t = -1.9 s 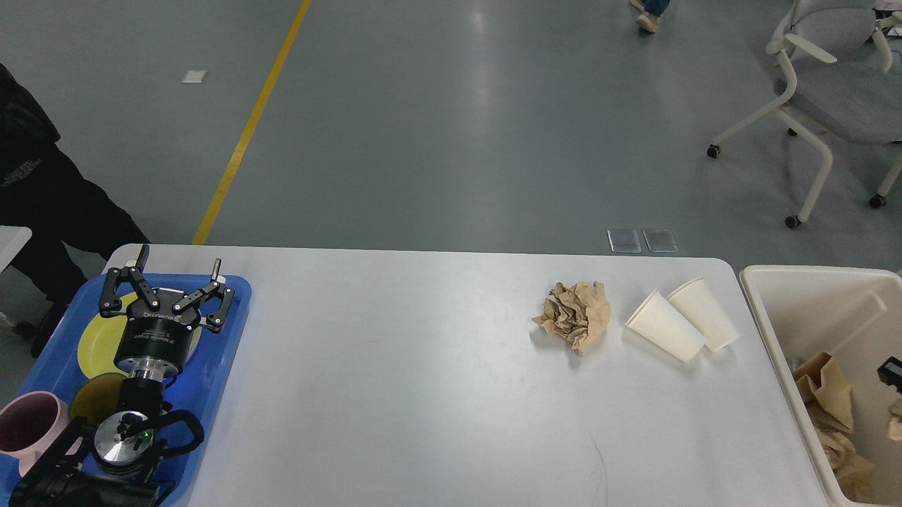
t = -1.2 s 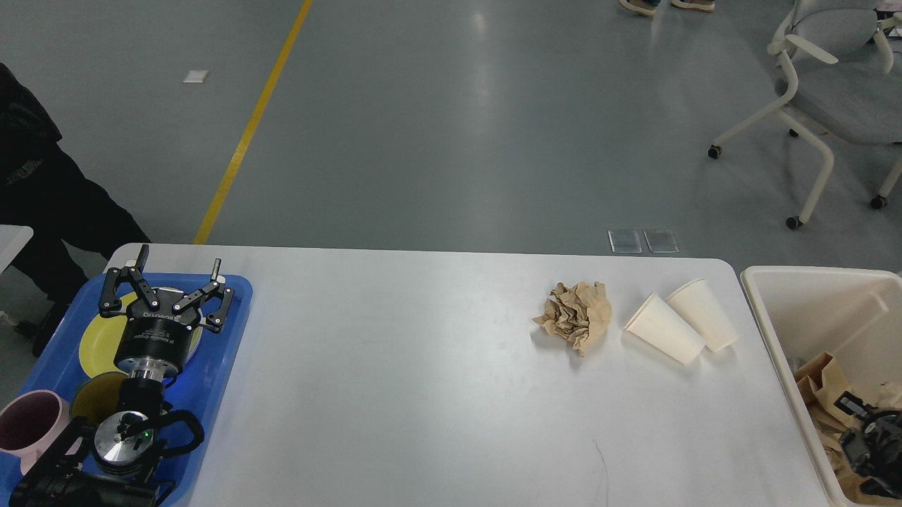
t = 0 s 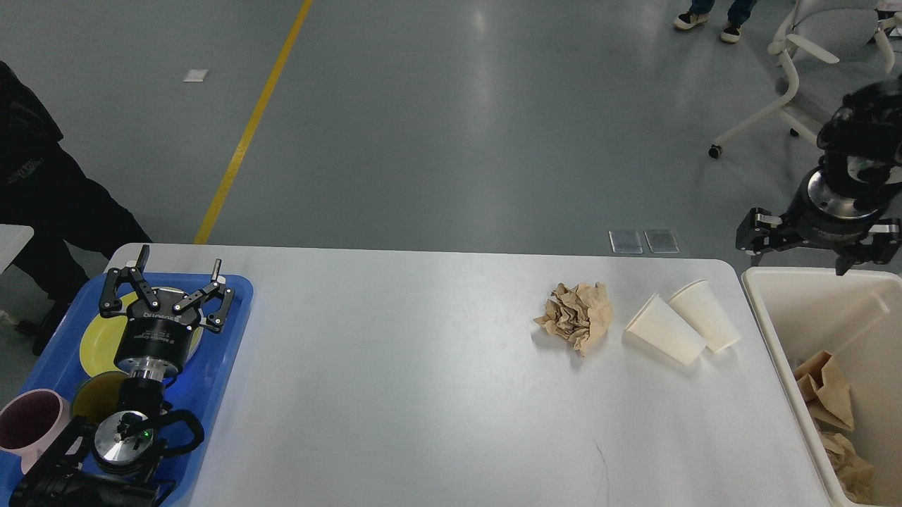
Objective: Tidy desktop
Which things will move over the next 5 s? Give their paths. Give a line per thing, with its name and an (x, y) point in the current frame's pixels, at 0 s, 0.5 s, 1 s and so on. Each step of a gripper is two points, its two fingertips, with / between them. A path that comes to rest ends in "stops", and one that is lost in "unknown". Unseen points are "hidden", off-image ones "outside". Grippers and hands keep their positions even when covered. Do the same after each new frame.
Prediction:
crumpled brown paper ball: (574, 315) (574, 315) (574, 315) (574, 315) (574, 315) (572, 314) (567, 311) (567, 310) (570, 311) (566, 321) (610, 312)
robot's right gripper: (758, 261)/(837, 268) (663, 224)/(751, 221) (646, 247)/(732, 244) (549, 281)/(610, 294) (554, 285)/(606, 299) (565, 307)/(614, 323) (565, 299)/(609, 320) (556, 304)/(596, 324) (585, 315)/(589, 317) (581, 330)/(581, 330) (633, 311)/(633, 311)

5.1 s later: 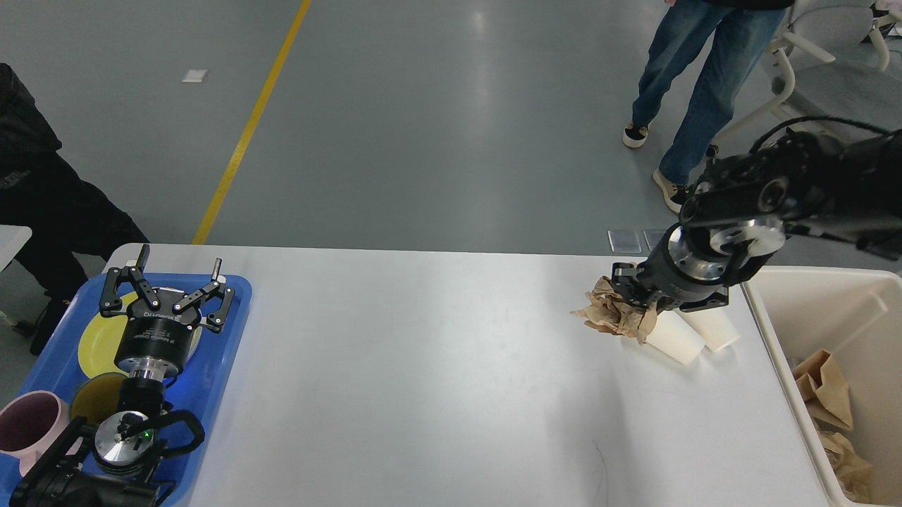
crumpled brown paper ball: (617, 310) (724, 279) (851, 264) (888, 358) (866, 408) (857, 414) (843, 459) hidden hidden hidden hidden
robot's right gripper: (648, 308)/(648, 308) (765, 285)/(765, 285) (895, 283)/(895, 283) outside (881, 424)/(881, 424) (868, 395)/outside (857, 383)/outside (789, 291)/(863, 314) (712, 256)/(799, 256) (656, 266)/(742, 268) (661, 247)/(728, 258)

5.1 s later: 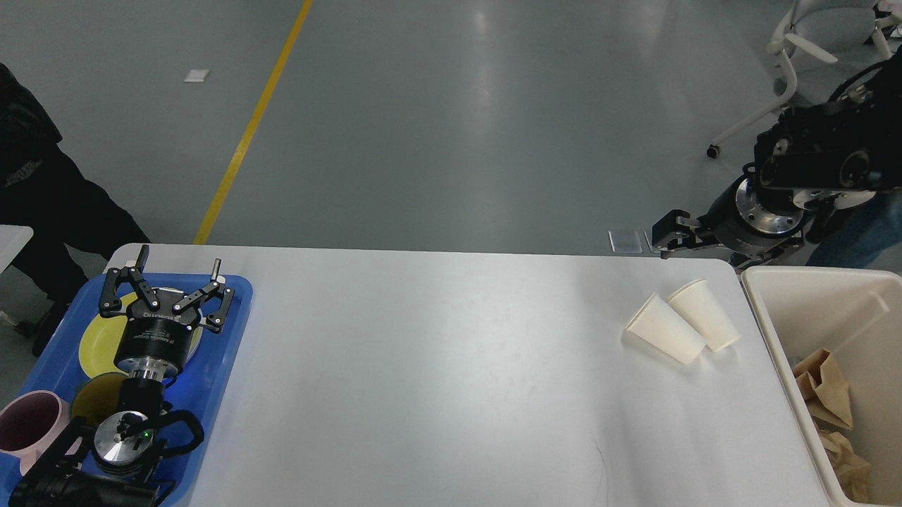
white paper cup: (664, 330) (664, 330) (661, 331) (645, 332) (625, 337) (628, 339) (696, 282) hidden hidden hidden (887, 425)
robot's right gripper: (668, 255)/(729, 261) (656, 330)/(698, 308) (643, 338)/(682, 315) (623, 353)/(667, 330) (616, 336)/(633, 332) (610, 342)/(610, 342) (664, 274)/(664, 274) (777, 244)/(777, 244) (894, 260)/(894, 260) outside outside

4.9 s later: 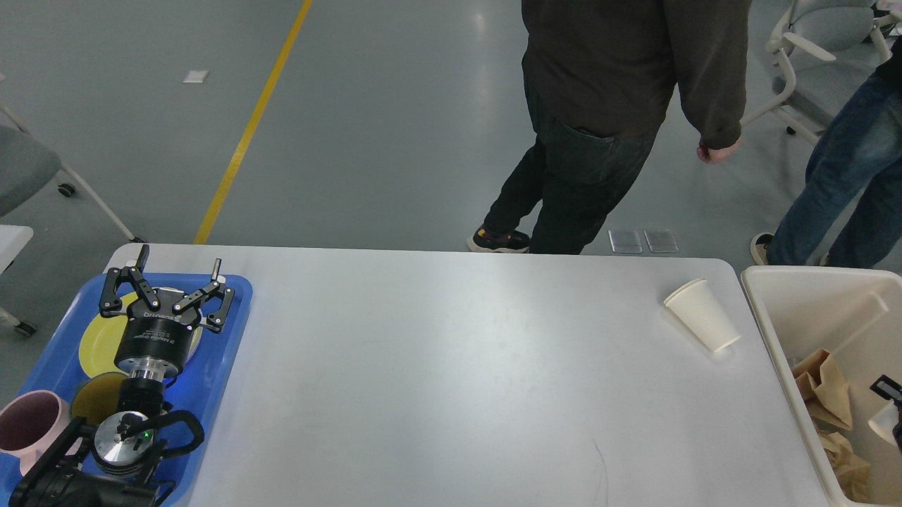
white paper cup: (891, 421) (880, 436) (844, 444) (859, 470) (875, 490) stops
robot's right gripper: outside (872, 408)/outside (866, 397)/outside (833, 343)/(891, 379) (742, 240)/(807, 256) (683, 264)/(765, 264) (688, 279)/(780, 278) (703, 239)/(780, 252) (696, 295)/(753, 293) (685, 325)/(732, 307) (689, 337)/(734, 317)

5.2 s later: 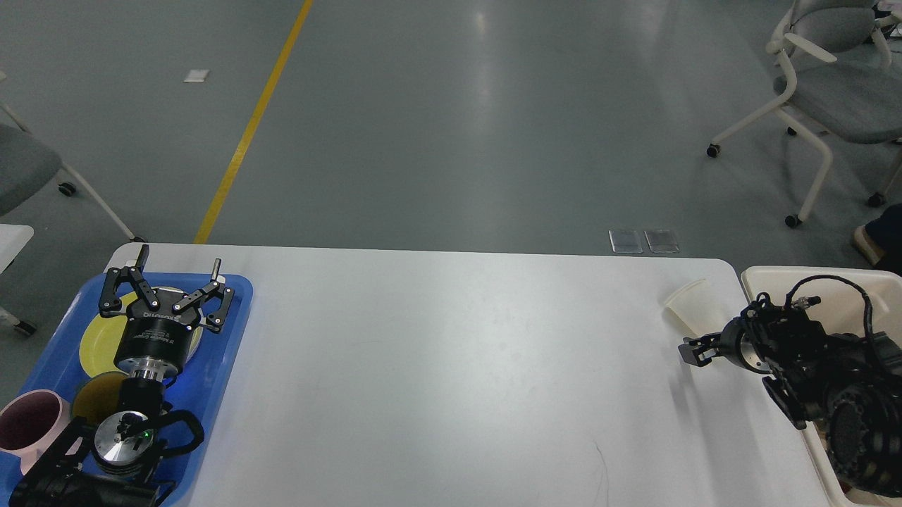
white paper cup: (700, 314) (698, 315) (692, 316) (688, 317) (702, 307) (741, 287) (788, 272) (820, 265) hidden (898, 424) (883, 431)
robot's right gripper: (690, 342)/(735, 324) (690, 349)/(735, 332) (688, 330)/(720, 324) (697, 343)/(697, 343) (711, 320)/(711, 320) (738, 299)/(738, 299) (795, 294)/(795, 294) outside outside (899, 441)/(899, 441) (881, 415)/outside

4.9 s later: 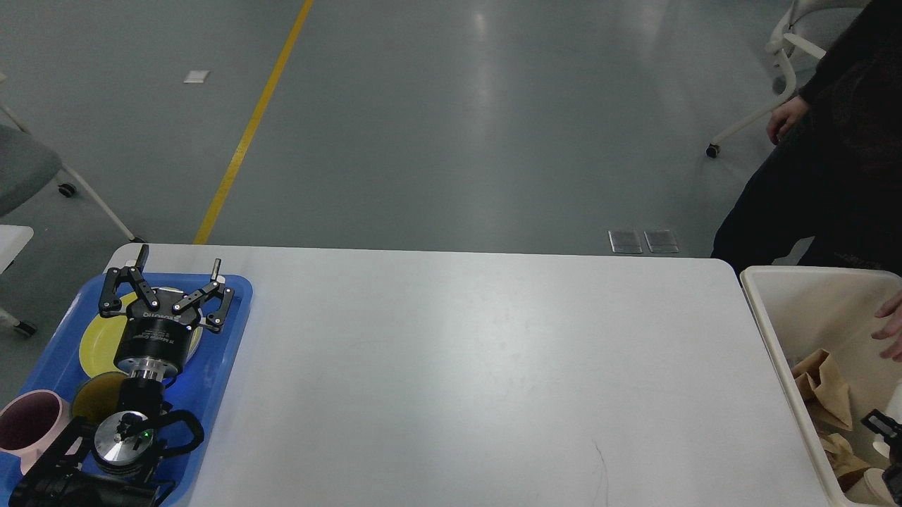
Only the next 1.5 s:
white paper cup: (894, 420) (851, 462) (851, 462) hidden
robot's right gripper: (878, 417)/outside (898, 381)/outside (877, 222)/(833, 269) (763, 203)/(706, 237)

